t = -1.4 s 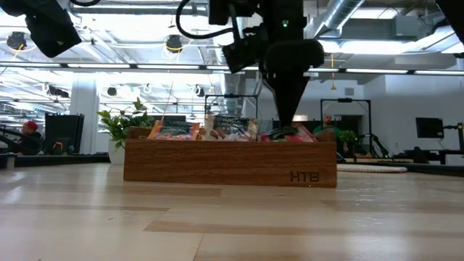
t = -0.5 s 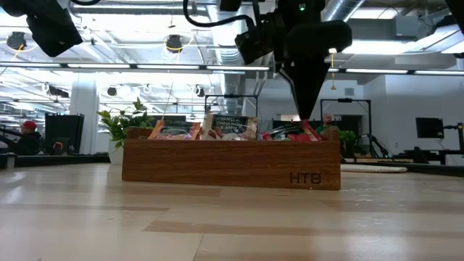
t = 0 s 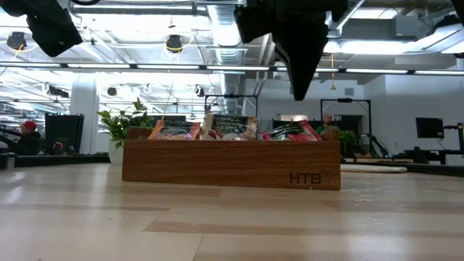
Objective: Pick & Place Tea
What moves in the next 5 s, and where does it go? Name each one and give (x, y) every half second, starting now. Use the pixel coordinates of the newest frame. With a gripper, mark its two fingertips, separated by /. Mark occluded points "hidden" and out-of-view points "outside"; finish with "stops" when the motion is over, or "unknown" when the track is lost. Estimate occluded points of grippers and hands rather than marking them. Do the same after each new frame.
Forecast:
robot's left gripper: (81, 40)/(72, 26) (81, 40)/(72, 26) (81, 40)/(72, 26) (82, 40)/(73, 26) (82, 40)/(73, 26) (82, 40)/(73, 26) (82, 40)/(73, 26) (86, 41)/(78, 28) stops
robot's right gripper: (297, 100)/(296, 101) (299, 102)/(295, 106) (302, 116)/(298, 120) (298, 118)/(297, 119) (299, 118)/(299, 118) (300, 118)/(300, 119) (305, 117)/(302, 120) (317, 116)/(313, 120) (298, 120)/(294, 123) (295, 119)/(292, 123) (294, 118)/(290, 123)

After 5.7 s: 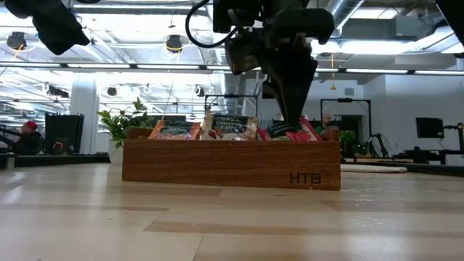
pink strawberry tea packet: (292, 147) (293, 148) (298, 140) (304, 126) (300, 126) (299, 131) (299, 150) stops
robot's left gripper: (89, 41)/(81, 29) (89, 41)/(81, 29) (89, 41)/(81, 29) (96, 42)/(90, 31) (96, 42)/(90, 31) (96, 42)/(90, 31) (96, 42)/(90, 31) (82, 39)/(72, 26) (57, 71)/(44, 58) outside outside
robot's right gripper: (290, 124)/(288, 126) (290, 126)/(290, 126) (305, 115)/(305, 115) (316, 99)/(316, 99) (308, 102)/(308, 102) (307, 103)/(307, 103) (314, 102)/(313, 105) (338, 80)/(336, 83) (374, 37)/(374, 39) (386, 43)/(387, 49) (380, 70)/(380, 76)

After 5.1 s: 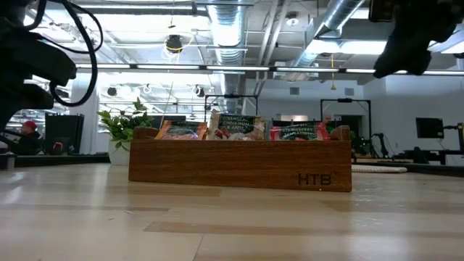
pink strawberry tea packet: hidden hidden hidden hidden hidden hidden hidden hidden (195, 9) (292, 30) (316, 41)
robot's left gripper: outside outside outside outside outside outside outside (25, 124)/(25, 124) outside (289, 9)/(289, 9) (309, 16)/(309, 16)
robot's right gripper: (376, 70)/(375, 76) (367, 31)/(365, 38) (377, 20)/(372, 28) (377, 32)/(373, 41) (377, 31)/(373, 40) (377, 31)/(374, 40) (377, 31)/(374, 40) (377, 24)/(373, 33) (371, 17)/(368, 27) (350, 13)/(347, 22) outside/(345, 9)

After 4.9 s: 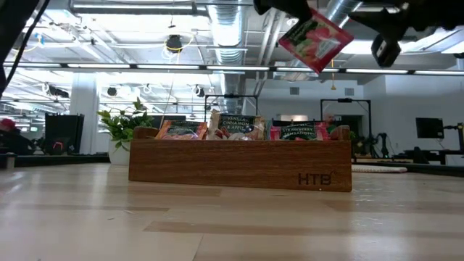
pink strawberry tea packet: (316, 41) (317, 42) (314, 44) (315, 43) (317, 41) (317, 41) (315, 34) (294, 33) (300, 72) (299, 102) (298, 113)
robot's left gripper: (310, 13)/(310, 13) (311, 17)/(311, 17) (309, 20)/(309, 20) (310, 19)/(310, 19) (312, 16)/(312, 16) (310, 19)/(312, 17) (273, 24)/(275, 19) (216, 31)/(215, 27) (184, 20)/(181, 13) (130, 20)/(122, 7) (117, 39)/(108, 27)
robot's right gripper: (354, 1)/(349, 14) (329, 2)/(324, 24) (314, 5)/(310, 25) (313, 12)/(312, 17) (312, 15)/(312, 15) (312, 20)/(312, 20) (312, 20)/(312, 20) (301, 7)/(301, 7) (313, 34)/(313, 34) (310, 72)/(310, 72) (302, 88)/(302, 88)

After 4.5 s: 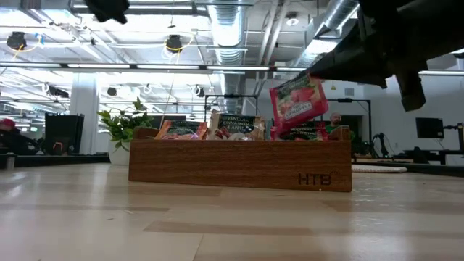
pink strawberry tea packet: (299, 102) (298, 113) (298, 123) (302, 133) (303, 136) (304, 122) (301, 124) (300, 127) (301, 131) (301, 138) (302, 144)
robot's left gripper: (130, 20)/(122, 7) (117, 39)/(108, 27) (117, 40)/(107, 28) (117, 40)/(107, 28) (115, 39)/(105, 27) (115, 39)/(105, 28) (115, 39)/(105, 27) (116, 38)/(106, 26) (116, 38)/(106, 26) (114, 38)/(103, 25) (108, 38)/(97, 25)
robot's right gripper: (310, 72)/(310, 72) (302, 88)/(302, 88) (301, 91)/(301, 91) (291, 107)/(294, 111) (290, 104)/(294, 108) (295, 91)/(295, 91) (296, 88)/(297, 88) (302, 99)/(302, 99) (299, 98)/(304, 102) (293, 63)/(298, 70) (283, 97)/(284, 98)

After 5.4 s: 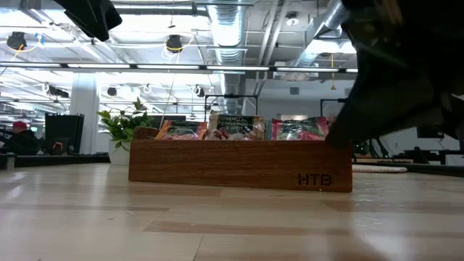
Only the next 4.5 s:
robot's left gripper: (107, 38)/(95, 24) (107, 38)/(96, 24) (107, 38)/(96, 24) (107, 38)/(95, 24) (105, 31)/(92, 15) outside outside (95, 0)/outside (87, 1)/outside outside
robot's right gripper: (324, 143)/(324, 143) (325, 154)/(325, 154) (331, 159)/(331, 159) (326, 158)/(326, 158) (343, 52)/(343, 52) outside (390, 18)/(390, 18) (402, 24)/(402, 24) (410, 23)/(410, 23) outside

